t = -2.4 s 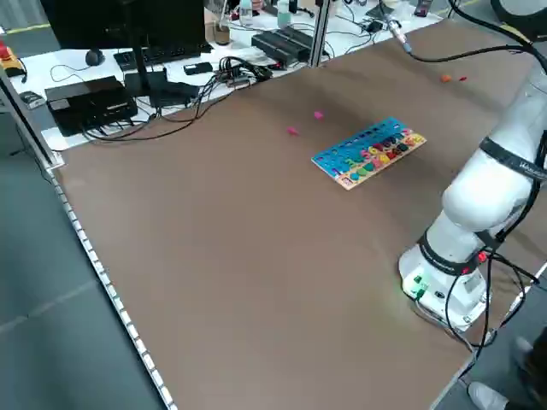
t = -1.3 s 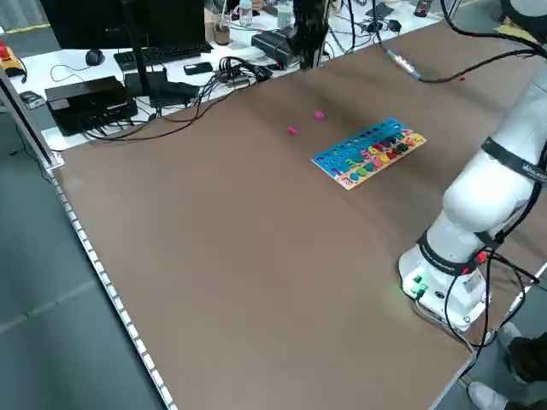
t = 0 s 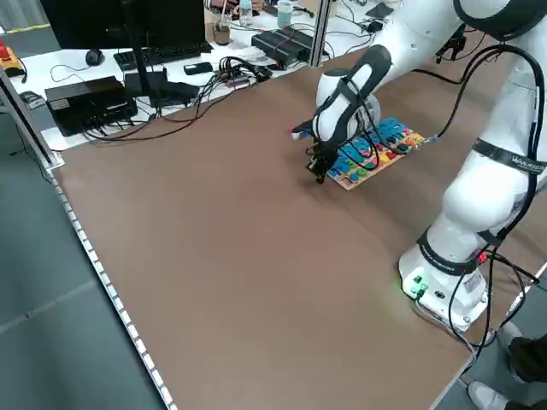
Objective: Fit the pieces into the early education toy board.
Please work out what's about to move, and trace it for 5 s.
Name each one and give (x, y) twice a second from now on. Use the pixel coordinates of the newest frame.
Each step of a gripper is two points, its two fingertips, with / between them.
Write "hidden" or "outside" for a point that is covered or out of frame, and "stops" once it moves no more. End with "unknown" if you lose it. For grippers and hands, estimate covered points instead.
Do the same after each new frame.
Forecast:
blue wooden puzzle board: (369, 151) (375, 147) (381, 143) (386, 138) (395, 134) (405, 129) (412, 124) (415, 121) (417, 119) stops
left gripper: (319, 183)/(322, 180) (328, 176)/(331, 173) (336, 169)/(340, 167) (345, 161)/(349, 160) (357, 156)/(361, 154) (369, 150)/(373, 149) (379, 145)/(382, 144) (380, 142)/(384, 140) (381, 138)/(385, 136) (372, 130)/(377, 127) (346, 115)/(355, 110)
right gripper: (438, 63)/(453, 61) (439, 68)/(455, 66) (440, 73)/(458, 72) (442, 79)/(460, 78) (442, 79)/(461, 77) (442, 79)/(463, 76) (442, 79)/(463, 75) (442, 79)/(459, 76) (443, 80)/(455, 77) stops

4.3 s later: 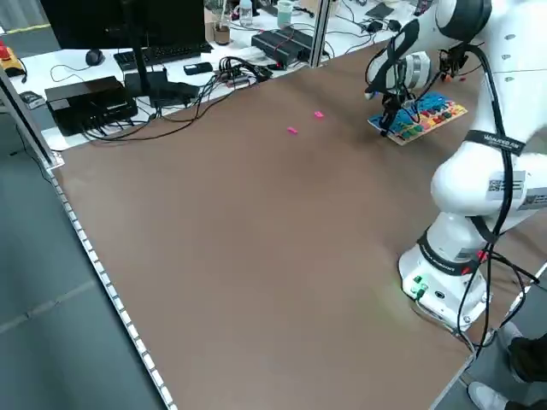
chunky pink puzzle piece: (319, 114) (319, 114) (319, 114) (319, 114) (319, 114) (319, 114) (319, 114) (319, 115) (319, 115) (321, 113) (326, 107)
orange puzzle piece: (445, 78) (446, 77) (446, 77) hidden hidden hidden hidden hidden hidden (441, 107) (440, 107)
left gripper: (382, 136)/(385, 134) (356, 121)/(364, 117) (330, 106)/(342, 99) (321, 108)/(333, 100) (316, 113)/(328, 106) (312, 118)/(324, 111) (313, 118)/(323, 112) (314, 118)/(322, 112) (315, 118)/(322, 113) (318, 115)/(324, 111) (323, 108)/(330, 104)
right gripper: (443, 80)/(452, 78) (443, 79)/(451, 77) (443, 78)/(451, 76) (443, 84)/(451, 82) (444, 91)/(451, 89) (444, 98)/(451, 96) (442, 105)/(448, 103) (440, 107)/(447, 105) stops

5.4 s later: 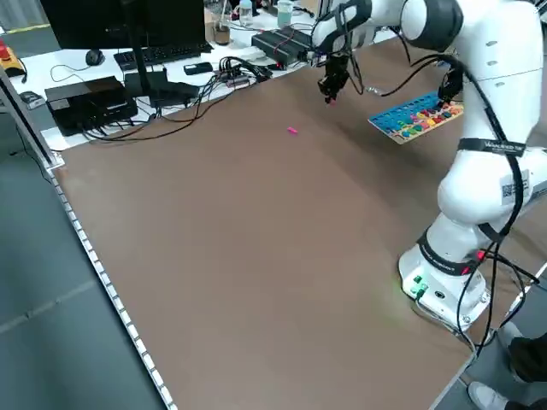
chunky pink puzzle piece: (331, 102) (364, 107) (392, 114) (401, 124) (404, 129) (403, 132) stops
left gripper: (327, 102)/(334, 99) (360, 109)/(367, 105) (388, 116)/(395, 112) (398, 126)/(404, 122) (401, 131)/(407, 128) (400, 133)/(406, 130) (399, 136)/(405, 132) stops

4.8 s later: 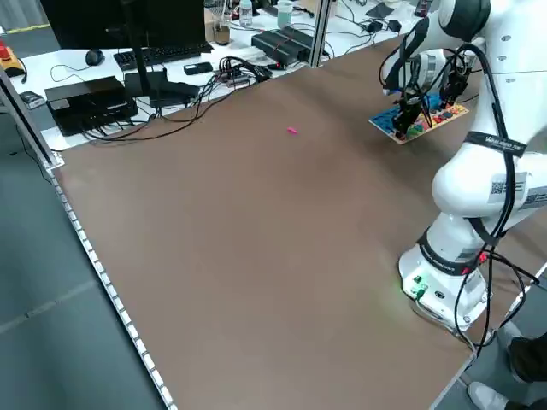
right gripper: (441, 107)/(450, 105) (445, 95)/(454, 93) (450, 84)/(459, 82) (453, 74)/(463, 72) (455, 74)/(464, 72) (457, 74)/(466, 71) (457, 76)/(466, 74) (458, 79)/(467, 76) stops

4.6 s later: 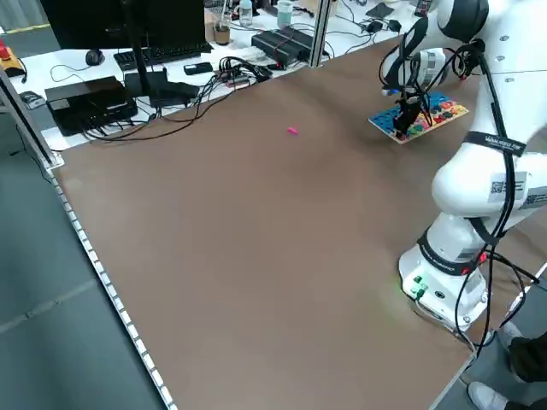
left gripper: (398, 137)/(404, 133) (398, 136)/(404, 133) (397, 136)/(404, 132) (397, 137)/(404, 133) (397, 138)/(404, 133) (390, 129)/(397, 125) (383, 120)/(389, 116) (375, 112)/(381, 108) (324, 114)/(331, 109) (306, 121)/(314, 116) (297, 129)/(304, 123)
right gripper: (459, 80)/(467, 78) (459, 81)/(466, 78) (460, 81)/(466, 78) (460, 81)/(465, 78) (461, 81)/(465, 78) (461, 81)/(465, 78) (461, 81)/(465, 78) (461, 81)/(465, 78) (460, 78)/(465, 75) (456, 82)/(460, 79) (450, 88)/(455, 86)

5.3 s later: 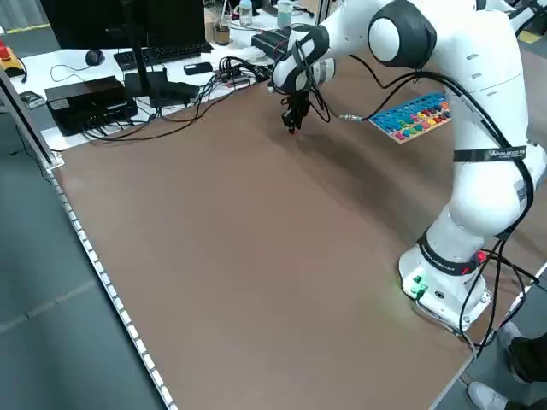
slim pink puzzle piece: (292, 131) (292, 131) (292, 129) (292, 126) (325, 119) (366, 110) (381, 112) (389, 117) (392, 121) (392, 124) (391, 127)
left gripper: (291, 133)/(298, 128) (291, 134)/(297, 129) (290, 133)/(296, 129) (290, 129)/(295, 125) (323, 121)/(328, 118) (364, 112)/(369, 109) (379, 114)/(383, 111) (387, 119)/(392, 116) (390, 123)/(395, 120) (390, 126)/(394, 123) (390, 129)/(394, 126)

